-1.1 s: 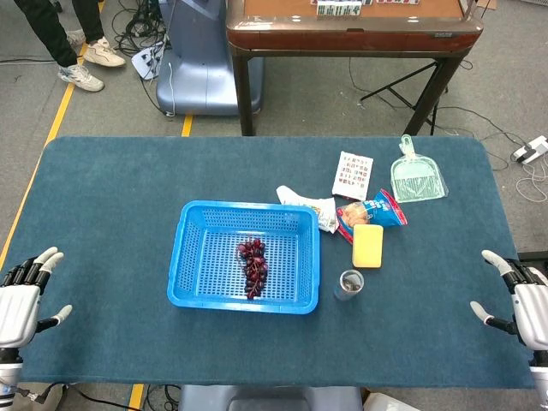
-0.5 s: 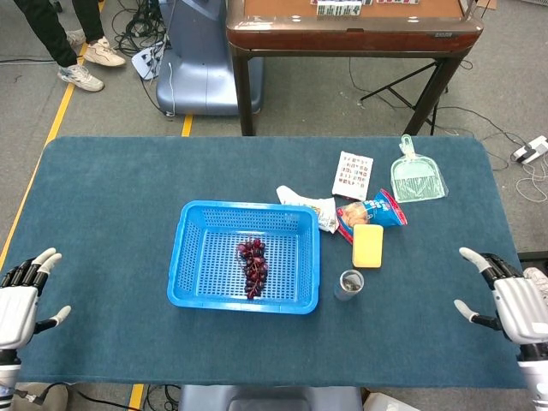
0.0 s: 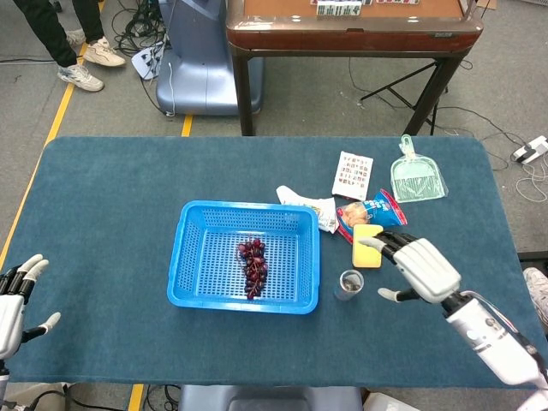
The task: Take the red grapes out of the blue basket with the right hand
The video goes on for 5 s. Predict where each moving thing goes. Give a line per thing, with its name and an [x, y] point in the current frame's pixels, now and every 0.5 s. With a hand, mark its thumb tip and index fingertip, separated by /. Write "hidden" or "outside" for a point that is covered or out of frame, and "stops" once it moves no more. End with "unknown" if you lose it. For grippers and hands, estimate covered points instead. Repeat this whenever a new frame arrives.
bunch of red grapes: [253, 266] [253, 266] [253, 266] [253, 267] [251, 269] [250, 262] [276, 243] [348, 226] [350, 237] [332, 247] [332, 247]
left robot hand: [59, 314]/[48, 261] [44, 321]/[29, 269] [41, 323]/[26, 272] [40, 325]/[24, 274] [37, 326]/[22, 276] [35, 326]/[19, 277] [37, 324]/[21, 275] [46, 322]/[33, 272] [46, 322]/[32, 273] [47, 319]/[34, 269] [58, 316]/[48, 266]
right robot hand: [378, 291]/[360, 240] [293, 273]/[262, 238] [272, 277]/[234, 244] [269, 276]/[236, 246] [260, 272]/[237, 251] [259, 265]/[241, 247] [286, 248]/[266, 228] [356, 231]/[336, 205] [367, 245]/[340, 201] [400, 243]/[383, 202] [470, 282]/[465, 243]

